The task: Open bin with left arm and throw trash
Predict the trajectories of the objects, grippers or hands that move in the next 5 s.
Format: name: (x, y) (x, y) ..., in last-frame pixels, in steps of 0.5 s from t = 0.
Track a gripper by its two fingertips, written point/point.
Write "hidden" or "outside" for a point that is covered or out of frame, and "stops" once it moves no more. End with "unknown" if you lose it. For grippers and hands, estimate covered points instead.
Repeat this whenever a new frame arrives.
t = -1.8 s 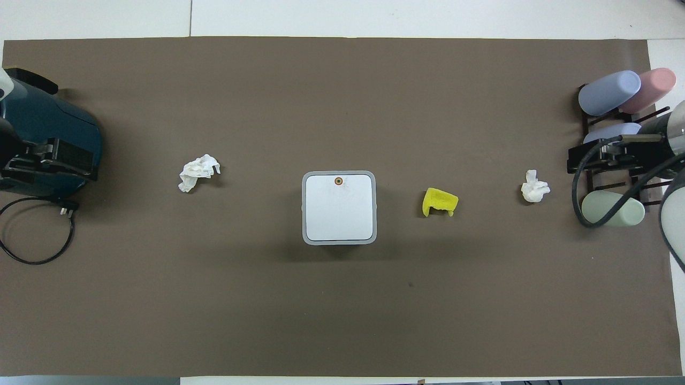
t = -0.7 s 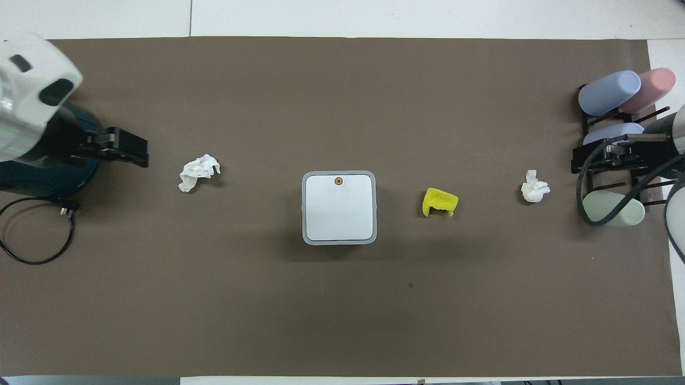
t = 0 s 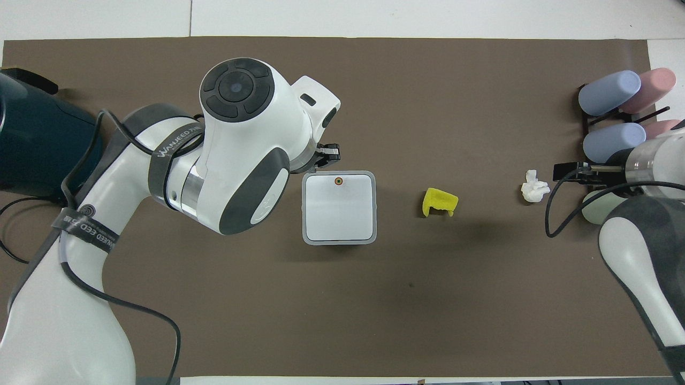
white bin lid: (339, 207) (339, 207) (339, 207) (339, 207) (339, 207) (339, 207) (339, 209) (339, 230) stops
small crumpled white paper: (534, 188) (534, 188) (534, 188) (535, 187) (536, 179) (555, 157) (532, 158) (439, 161) (368, 176) hidden (320, 201)
robot's left gripper: (311, 165)/(310, 166) (326, 171)/(325, 171) (332, 179)/(331, 179) (338, 185)/(337, 185) (338, 186)/(338, 186) (338, 186)/(338, 186) (315, 187)/(314, 187) (217, 171)/(216, 171) (192, 174)/(169, 169) (212, 179)/(176, 168) (211, 177)/(183, 168)
robot's right gripper: (602, 179)/(555, 175) (568, 171)/(528, 167) (555, 190)/(518, 187) (540, 191)/(518, 189) (530, 181)/(526, 181) (556, 160)/(551, 160) (529, 164)/(524, 164) (438, 163)/(434, 163) (362, 182)/(359, 180) (330, 198)/(327, 196) (335, 211)/(311, 196)

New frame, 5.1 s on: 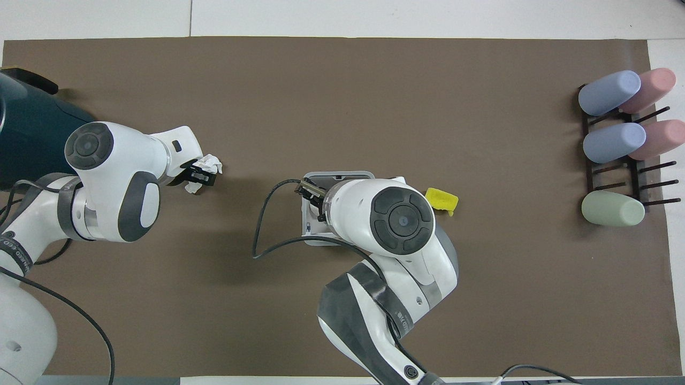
large crumpled white paper: (202, 172) (206, 165) (225, 136) (265, 147) (308, 184) (335, 209) (330, 211) (323, 213) stops
yellow peel scrap: (440, 201) (440, 201) (440, 201) (440, 202) (443, 208) (447, 213) (448, 207) (427, 188) (375, 193) (349, 204) (333, 200)
robot's left gripper: (209, 176)/(186, 169) (195, 165)/(192, 165) (213, 139)/(210, 139) (305, 171)/(302, 172) (325, 203)/(323, 203) (327, 216)/(323, 215) (342, 214)/(305, 209) (314, 179)/(270, 180) (178, 142)/(130, 147) (82, 168)/(25, 173) (89, 173)/(30, 175)
robot's right gripper: (339, 213)/(310, 195) (409, 190)/(370, 172) (463, 185)/(425, 178) (456, 202)/(420, 198) (458, 204)/(422, 202) (449, 206)/(431, 204) (440, 200)/(439, 200) (421, 173)/(420, 172) (361, 177)/(360, 177) (345, 191)/(341, 189) (355, 201)/(322, 185)

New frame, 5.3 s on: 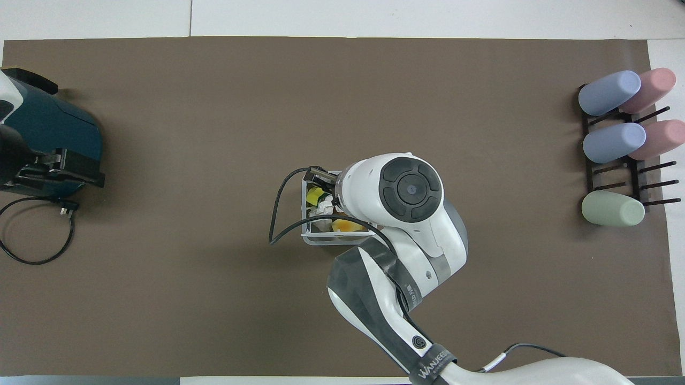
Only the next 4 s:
robot's left gripper: (100, 181)/(43, 184) (81, 175)/(22, 179) (83, 175)/(24, 179) (83, 175)/(23, 179) (84, 175)/(24, 179) stops
robot's right gripper: (364, 197)/(325, 178) (434, 165)/(391, 155) (488, 162)/(443, 156) (526, 162)/(478, 157) (545, 161)/(493, 157) (561, 168)/(508, 162) (622, 179)/(566, 171) (632, 177)/(574, 171) (628, 176)/(570, 171)

